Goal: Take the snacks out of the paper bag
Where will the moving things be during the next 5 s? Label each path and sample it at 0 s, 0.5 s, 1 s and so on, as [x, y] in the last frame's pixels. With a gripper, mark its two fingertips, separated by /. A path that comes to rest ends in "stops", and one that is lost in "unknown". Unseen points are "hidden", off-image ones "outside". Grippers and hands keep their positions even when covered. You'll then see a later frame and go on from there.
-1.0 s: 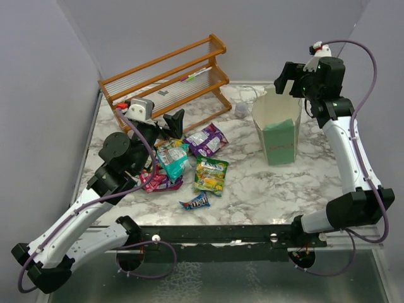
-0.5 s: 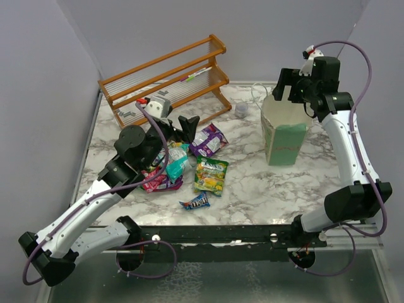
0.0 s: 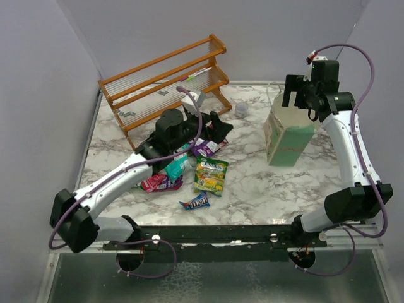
green paper bag: [290, 129] [287, 128] [285, 129] [285, 129] [284, 128] [266, 121] [262, 120] [256, 121] [246, 109] [236, 99] [243, 101]
robot's left gripper: [214, 117]/[233, 126] [257, 98]/[277, 106] [259, 93]/[276, 100] [246, 81]/[267, 85] [263, 87]/[263, 87] [253, 77]/[253, 77] [248, 77]/[248, 77] [243, 75]/[243, 75] [242, 62]/[242, 62] [235, 48]/[235, 48] [256, 56]/[256, 56]
robot's right gripper: [285, 100]/[311, 101] [288, 99]/[315, 101] [289, 98]/[317, 100] [288, 100]/[314, 101] [289, 103]/[316, 103] [292, 124]/[318, 129] [278, 134]/[301, 141] [266, 141]/[285, 147] [266, 162]/[285, 166] [253, 179]/[268, 183] [287, 124]/[311, 127]

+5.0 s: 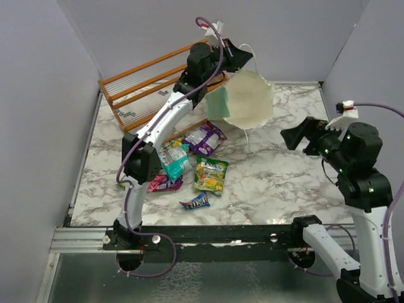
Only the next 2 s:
green paper bag: [242, 100] [264, 118] stops
robot's left gripper: [251, 54]/[251, 54] [268, 72]/[268, 72] [243, 92]/[249, 90] [215, 78]/[234, 82] [120, 80]/[152, 85]
robot's right gripper: [282, 131]/[305, 133] [302, 111]/[329, 112] [299, 112]/[327, 112] [291, 107]/[321, 101] [308, 100]/[343, 92]

